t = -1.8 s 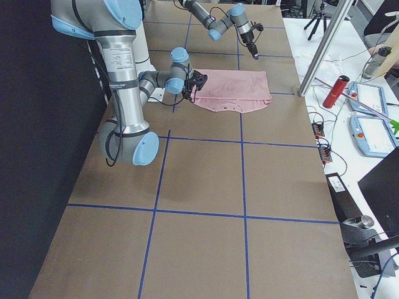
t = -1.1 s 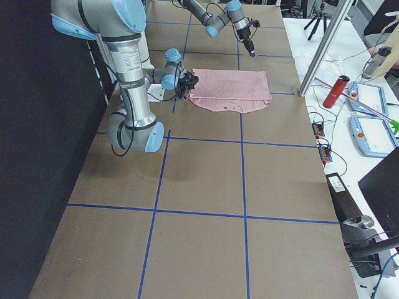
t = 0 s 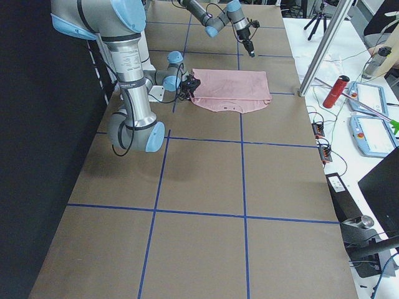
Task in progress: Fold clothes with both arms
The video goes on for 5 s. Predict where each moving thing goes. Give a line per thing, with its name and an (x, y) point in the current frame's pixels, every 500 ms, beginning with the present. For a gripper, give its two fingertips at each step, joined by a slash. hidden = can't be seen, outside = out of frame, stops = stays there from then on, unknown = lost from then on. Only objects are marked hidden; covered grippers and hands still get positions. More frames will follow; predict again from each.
pink shirt: (231, 90) (232, 90) (232, 90) (232, 90) (231, 90) (231, 90) (230, 90) (230, 90) (228, 90) (223, 90) (224, 90)
robot's left gripper: (251, 58)/(253, 59) (250, 57)/(252, 59) (235, 54)/(237, 55) (205, 63)/(208, 64) (193, 69)/(197, 71) (192, 70)/(195, 72) (191, 70)/(194, 73) (190, 71)/(193, 73) (191, 72)/(191, 72) (189, 64)/(189, 64) (197, 54)/(197, 54)
robot's right gripper: (194, 97)/(190, 101) (193, 96)/(193, 96) (194, 94)/(194, 94) (191, 94)/(191, 94) (191, 94)/(191, 94) (191, 94)/(191, 94) (191, 93)/(191, 93) (191, 92)/(191, 92) (191, 93)/(191, 93) (187, 91)/(187, 92) (197, 87)/(197, 87)

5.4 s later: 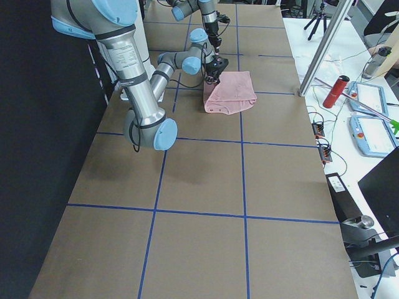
robot's left gripper: (216, 54)/(217, 54) (233, 59)/(233, 59) (241, 62)/(241, 62) (251, 65)/(252, 65) (253, 58)/(256, 62) (249, 42)/(250, 47) (249, 5)/(246, 10) outside outside outside outside
robot's right gripper: (218, 83)/(218, 83) (237, 87)/(237, 87) (247, 91)/(247, 91) (256, 101)/(255, 102) (274, 97)/(269, 107) (282, 118)/(279, 133) (289, 150)/(292, 168) (259, 154)/(262, 174) (241, 161)/(243, 181) (236, 168)/(237, 187) (233, 173)/(234, 193)

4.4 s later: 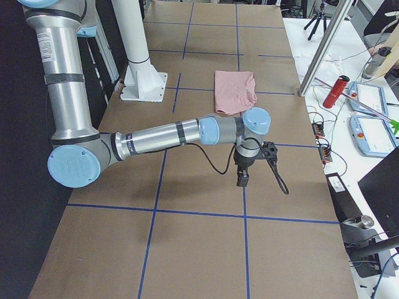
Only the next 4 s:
robot's right gripper: (237, 165)/(239, 185) (233, 173)/(234, 192) (233, 174)/(233, 194) (235, 178)/(234, 199) (237, 176)/(236, 196) (237, 174)/(237, 195) (237, 170)/(237, 191) (235, 170)/(236, 190) (233, 172)/(234, 192)

